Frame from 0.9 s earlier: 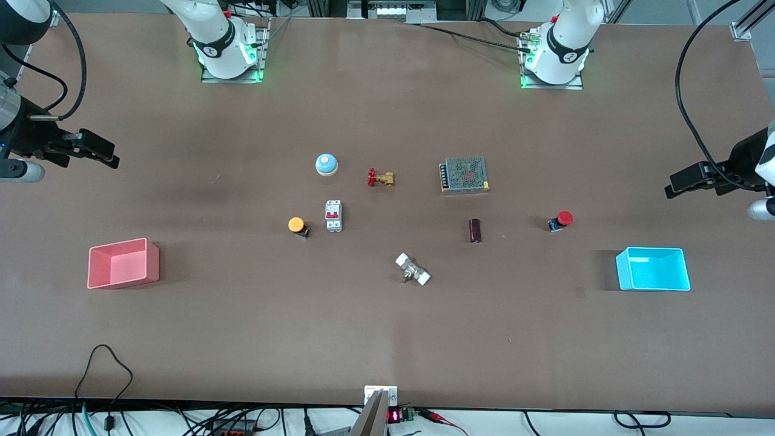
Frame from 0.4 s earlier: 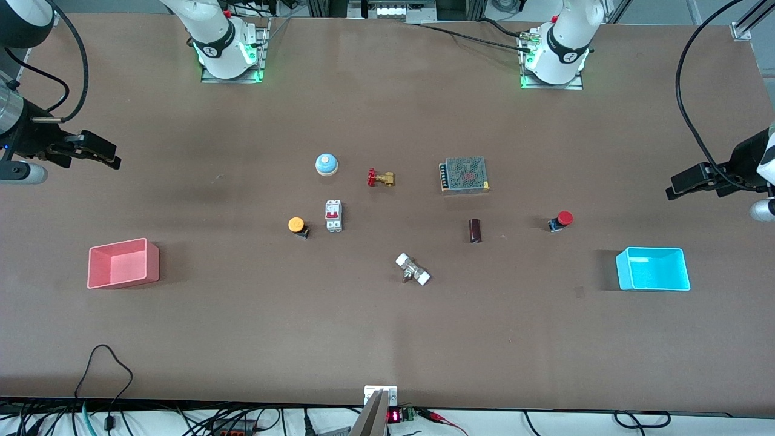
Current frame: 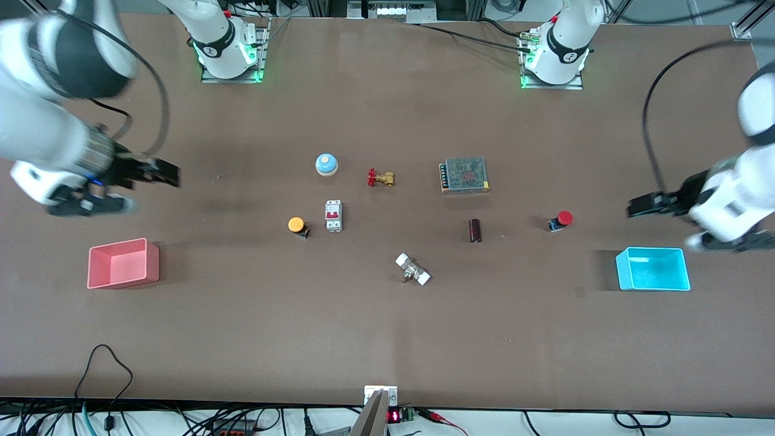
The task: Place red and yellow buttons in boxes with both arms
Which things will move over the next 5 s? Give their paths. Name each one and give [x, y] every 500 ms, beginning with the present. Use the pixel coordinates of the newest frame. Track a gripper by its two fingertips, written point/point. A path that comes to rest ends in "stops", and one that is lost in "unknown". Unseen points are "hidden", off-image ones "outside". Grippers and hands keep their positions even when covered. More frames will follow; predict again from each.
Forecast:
yellow push button: [298, 226] [298, 226] [298, 226] [298, 226] [298, 226] [298, 226] [298, 226] [277, 231] [151, 231] [122, 245] [108, 261]
red push button: [561, 222] [561, 222] [561, 222] [561, 222] [561, 222] [561, 222] [561, 222] [595, 225] [650, 235] [656, 248] [656, 262]
robot's left gripper: [630, 213]/[672, 212] [579, 247]/[615, 247] [557, 235]/[588, 234] [552, 227]/[582, 220] [549, 222]/[578, 216] [548, 221]/[572, 216] [551, 220]/[565, 217] [582, 225]/[595, 222] [644, 233]/[660, 231] [650, 252]/[664, 251] [651, 262]/[665, 262]
robot's right gripper: [133, 185]/[175, 183] [209, 216]/[244, 223] [244, 228]/[275, 238] [267, 224]/[298, 232] [274, 224]/[305, 229] [278, 227]/[308, 232] [287, 230]/[300, 232] [272, 237]/[284, 237] [132, 238]/[146, 235] [96, 251]/[110, 247] [92, 269]/[107, 264]

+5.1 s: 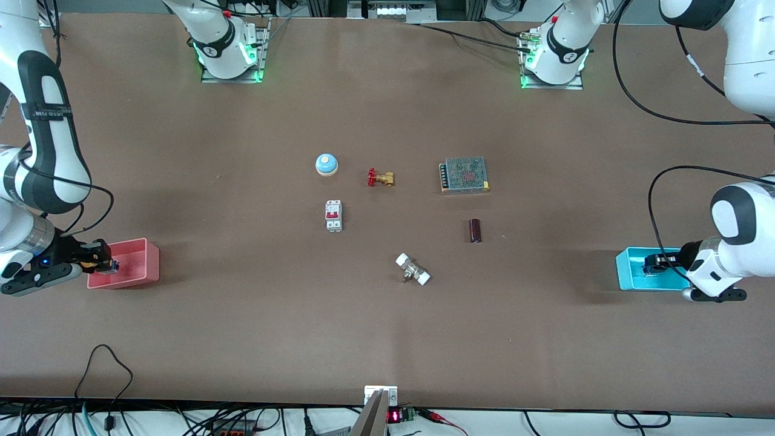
yellow push button: [105, 264] [117, 268] [122, 267] stops
robot's left gripper: [647, 262]/[661, 262] [639, 266]/[652, 266] [637, 273]/[668, 273] [657, 269]/[698, 272] [641, 234]/[686, 233] [661, 212]/[705, 208] [660, 208]/[704, 205] stops
robot's right gripper: [93, 270]/[108, 265] [104, 274]/[117, 270] [118, 275]/[132, 270] [119, 276]/[132, 271] [119, 275]/[132, 270] [119, 274]/[133, 269] [120, 274]/[136, 268] [117, 275]/[139, 267] [111, 277]/[139, 267] [83, 266]/[119, 254] [58, 209]/[104, 205]

